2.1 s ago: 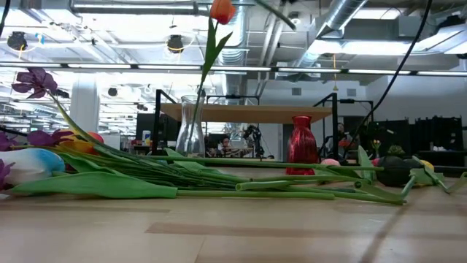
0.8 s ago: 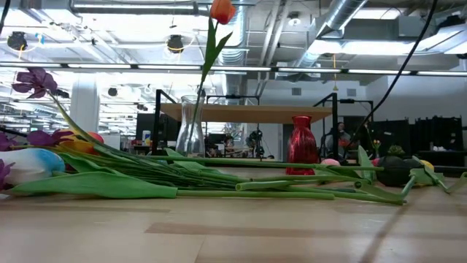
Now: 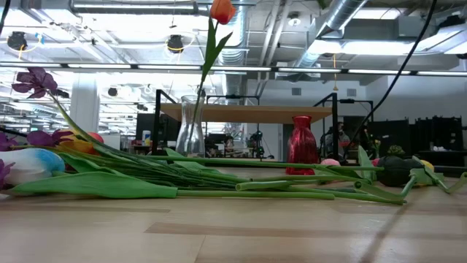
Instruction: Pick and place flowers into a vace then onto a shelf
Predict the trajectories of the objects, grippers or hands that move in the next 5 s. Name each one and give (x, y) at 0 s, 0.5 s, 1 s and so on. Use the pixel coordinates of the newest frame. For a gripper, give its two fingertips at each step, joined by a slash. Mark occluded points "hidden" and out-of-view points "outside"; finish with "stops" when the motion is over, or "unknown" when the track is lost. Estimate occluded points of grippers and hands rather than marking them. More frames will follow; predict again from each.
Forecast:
dark red tulip: (323, 3) (321, 3) hidden (223, 38) (190, 30) (179, 29) (181, 35) (182, 44) (178, 62) (175, 71) (179, 72)
robot's left gripper: outside outside outside outside outside outside outside (188, 7)/(189, 3) (181, 21)/(184, 9) (171, 16)/(174, 4) outside
robot's right gripper: outside outside outside outside outside outside outside outside outside outside/(244, 3) outside/(262, 32)

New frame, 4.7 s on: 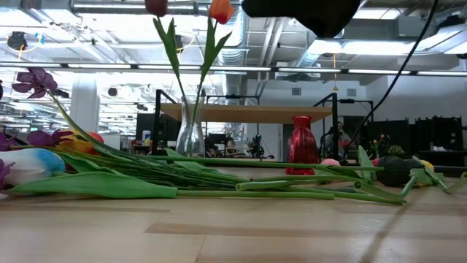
dark red tulip: (174, 72) (183, 73) (191, 73) (196, 73) stops
robot's right gripper: outside/(248, 11) (338, 38)/(307, 80) outside/(408, 119) outside outside/(464, 140) outside/(446, 181) outside/(463, 187) outside outside outside outside

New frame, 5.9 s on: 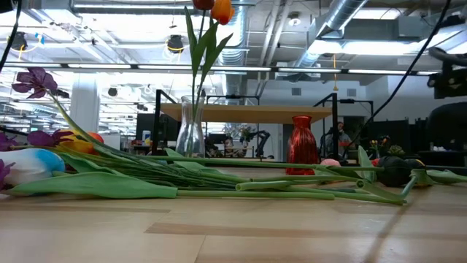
yellow tulip: (445, 175) (443, 176) (439, 158) (419, 124) (362, 76) (314, 46) hidden hidden hidden hidden hidden
black tulip with pale green leaves: (414, 178) (426, 184) (435, 184) (439, 184) stops
robot's right gripper: outside outside outside outside (429, 92)/(429, 92) outside outside outside outside outside outside

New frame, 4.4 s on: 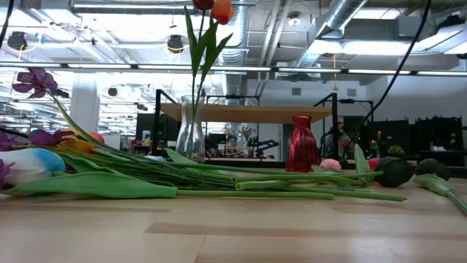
yellow tulip: hidden hidden hidden hidden hidden hidden hidden (146, 27) (147, 19) (167, 16) (167, 24)

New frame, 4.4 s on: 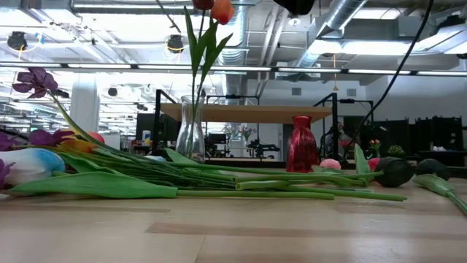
yellow tulip: (167, 15) (167, 22) (167, 30) (173, 41) (178, 49) (179, 50) (179, 51) (178, 51) (185, 56) (207, 78) (213, 75)
robot's left gripper: outside outside (173, 1)/(173, 1) (182, 9)/(182, 9) (186, 13)/(186, 13) (185, 15)/(185, 14) (185, 16)/(185, 15) (184, 17)/(184, 16) (186, 14)/(185, 10) (181, 25)/(180, 18) (172, 24)/(171, 16)

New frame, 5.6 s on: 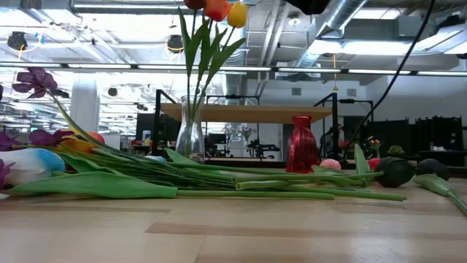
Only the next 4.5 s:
robot's right gripper: outside outside/(245, 2) outside outside/(377, 11) (340, 43)/(324, 69) (371, 80)/(348, 96) (394, 90)/(368, 113) (305, 108)/(295, 118) (285, 109)/(279, 117) (372, 139)/(349, 158)

